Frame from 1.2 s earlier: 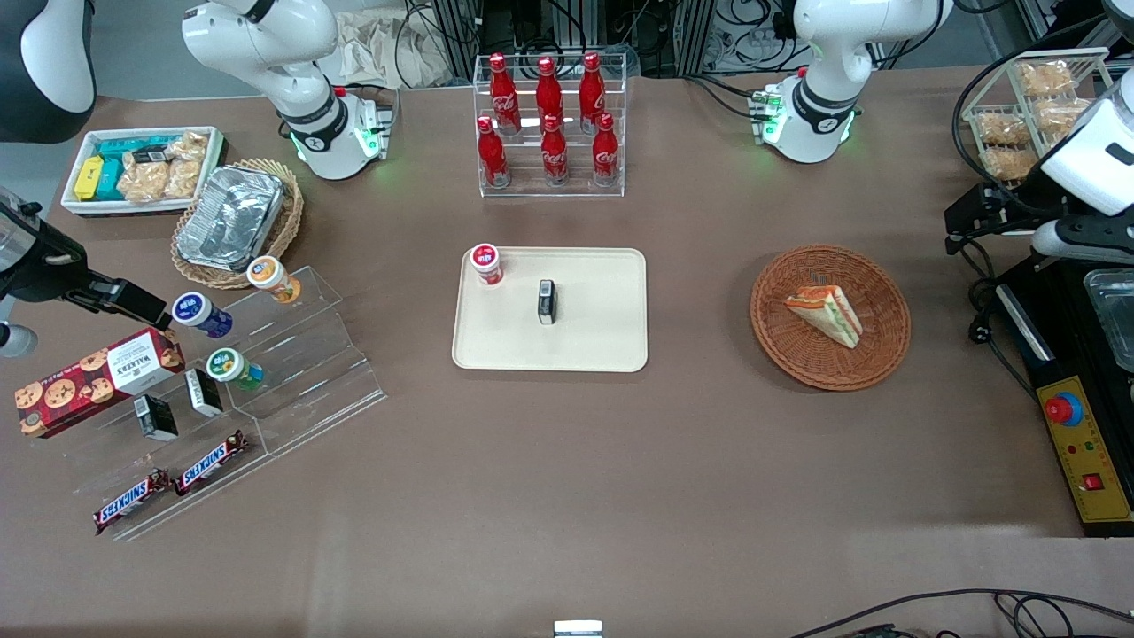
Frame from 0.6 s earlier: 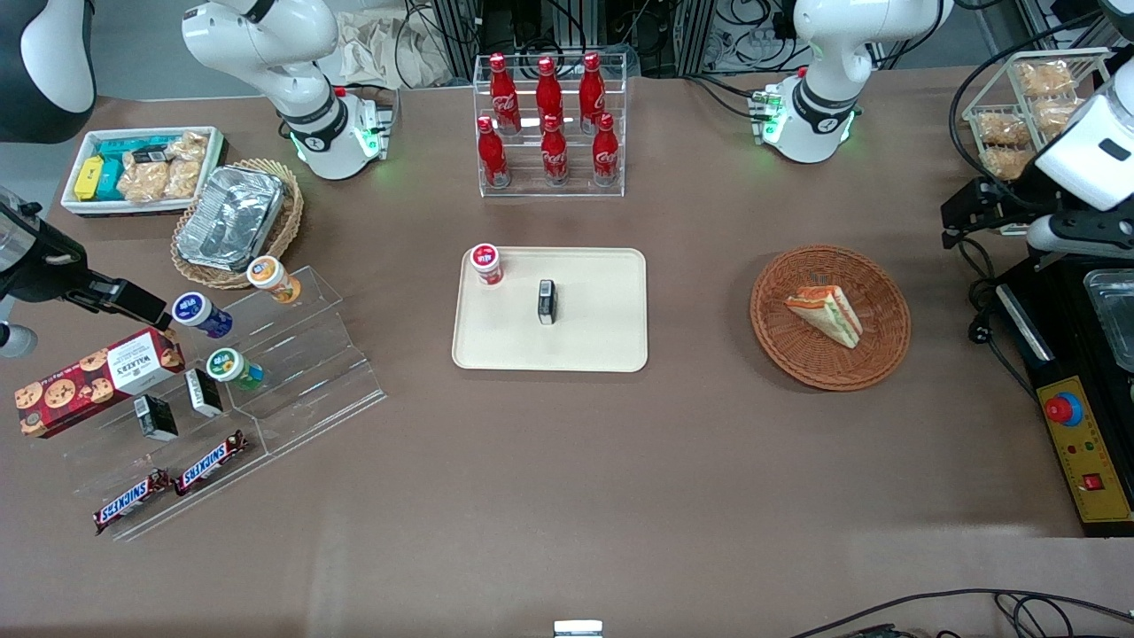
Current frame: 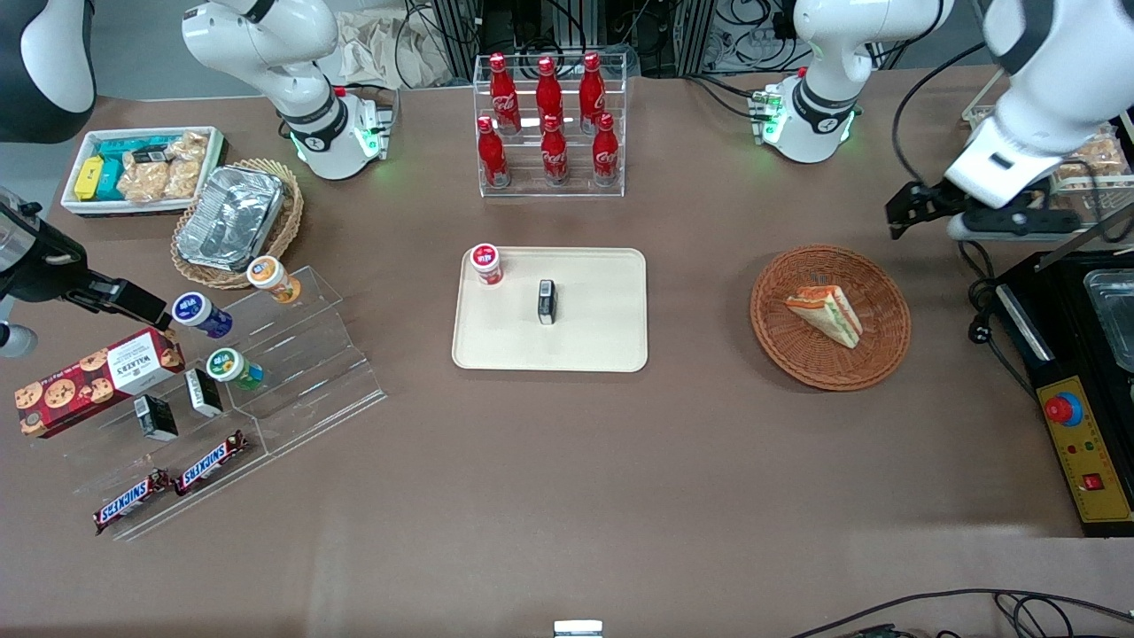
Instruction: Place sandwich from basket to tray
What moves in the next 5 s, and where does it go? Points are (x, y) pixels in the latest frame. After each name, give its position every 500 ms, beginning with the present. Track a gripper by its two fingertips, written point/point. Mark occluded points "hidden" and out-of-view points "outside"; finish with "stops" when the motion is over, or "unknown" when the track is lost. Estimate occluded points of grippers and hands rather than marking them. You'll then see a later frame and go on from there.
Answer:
wrapped triangular sandwich: (827, 314) (827, 314) (827, 314) (827, 314) (827, 314) (829, 312) (863, 285) (855, 265) (823, 250) (769, 244) (667, 270)
gripper: (894, 235)/(957, 235) (855, 254)/(906, 242) (829, 292)/(867, 266) (819, 313)/(851, 285) (814, 315)/(844, 288) (821, 314)/(836, 299) (849, 288)/(858, 280) (904, 241)/(913, 237) (892, 221)/(903, 218) (763, 209)/(773, 209) (640, 246)/(649, 245)

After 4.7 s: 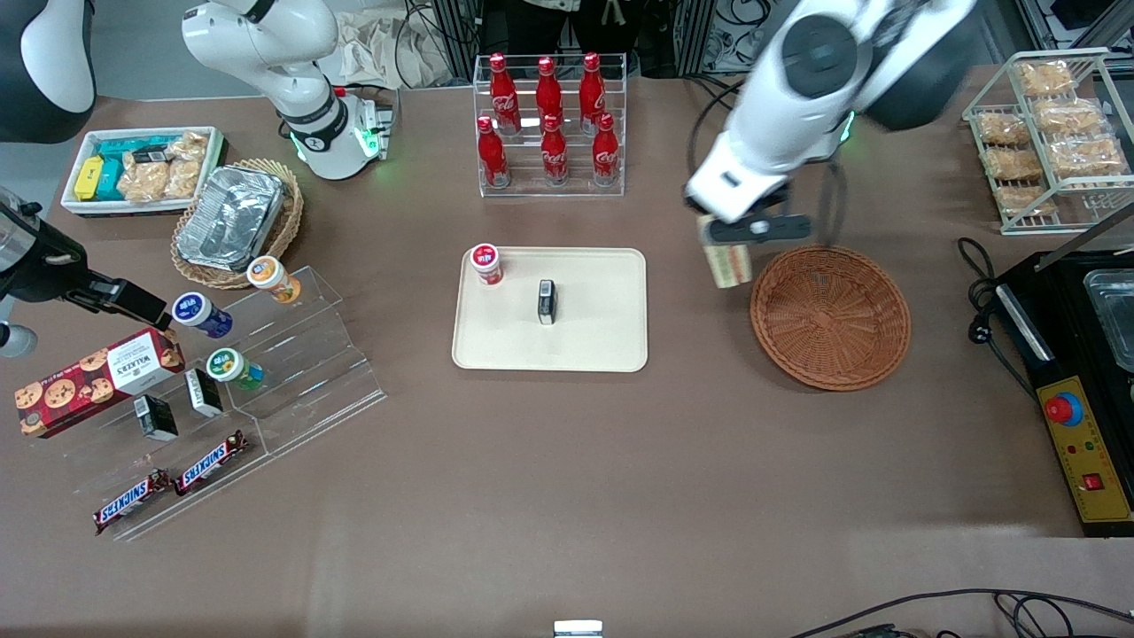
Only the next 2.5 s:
wrapped triangular sandwich: (725, 253) (638, 278) (625, 292) (621, 301) stops
gripper: (718, 218)/(728, 218) (621, 257)/(630, 256) (606, 281)/(613, 281) (610, 284)/(619, 283) (611, 287)/(653, 280) (719, 302)/(774, 285)

